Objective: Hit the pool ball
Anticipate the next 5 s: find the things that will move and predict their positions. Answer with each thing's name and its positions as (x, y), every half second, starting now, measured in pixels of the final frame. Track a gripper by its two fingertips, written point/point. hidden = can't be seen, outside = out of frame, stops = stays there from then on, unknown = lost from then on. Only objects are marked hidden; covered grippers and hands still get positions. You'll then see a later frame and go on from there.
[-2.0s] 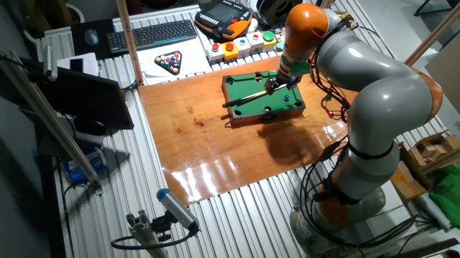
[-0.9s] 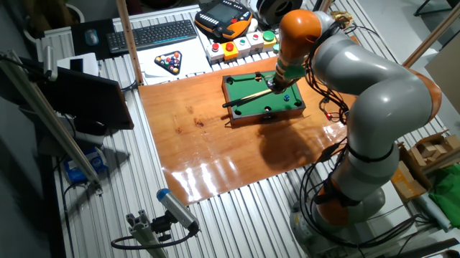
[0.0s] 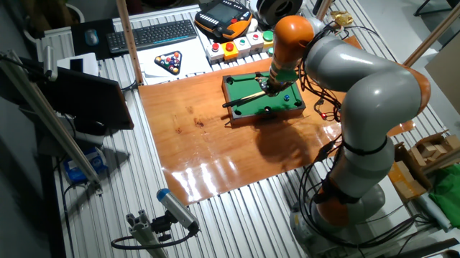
gripper: (270, 94)/(270, 94) (269, 95)/(269, 95) (267, 95)/(267, 95) (265, 95)/(265, 95) (265, 95)/(265, 95) (264, 95)/(264, 95) (264, 95)/(264, 95) (264, 95)/(264, 95) (264, 95)/(264, 95) (262, 94)/(262, 94) (258, 94)/(258, 94)

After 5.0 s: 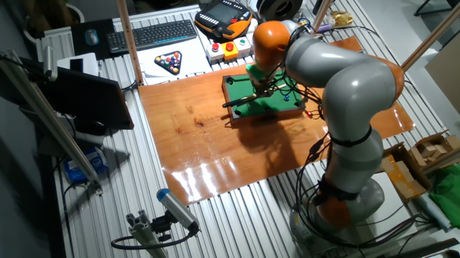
gripper: (257, 94)/(257, 94) (254, 92)/(256, 95) (250, 89)/(256, 97) (248, 91)/(253, 99) (248, 93)/(252, 100) (248, 94)/(251, 100) (248, 95)/(251, 99) (250, 94)/(252, 96) (254, 91)/(255, 94) stops

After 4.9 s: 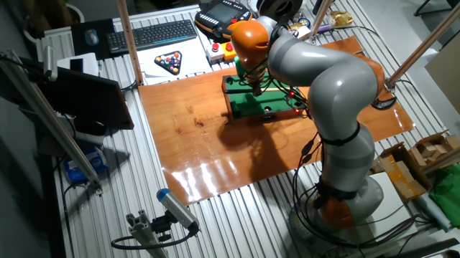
wooden cue stick with black handle: (256, 90) (256, 90) (256, 90) (257, 90) (253, 89) (250, 88) (247, 87) (243, 86) (241, 85) stops
gripper: (255, 90)/(255, 93) (255, 90)/(255, 93) (255, 90)/(256, 93) (255, 90)/(256, 93) (253, 89)/(253, 92) (245, 88)/(245, 90) (242, 87)/(242, 89) (239, 85)/(239, 88) stops

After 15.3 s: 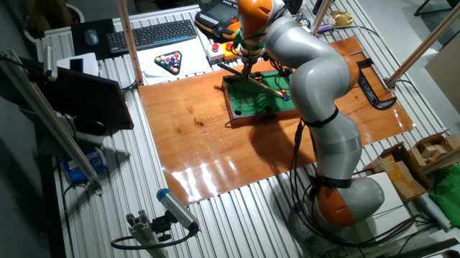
small blue pool ball: (287, 98) (287, 98) (295, 102) hidden hidden hidden hidden hidden hidden hidden hidden

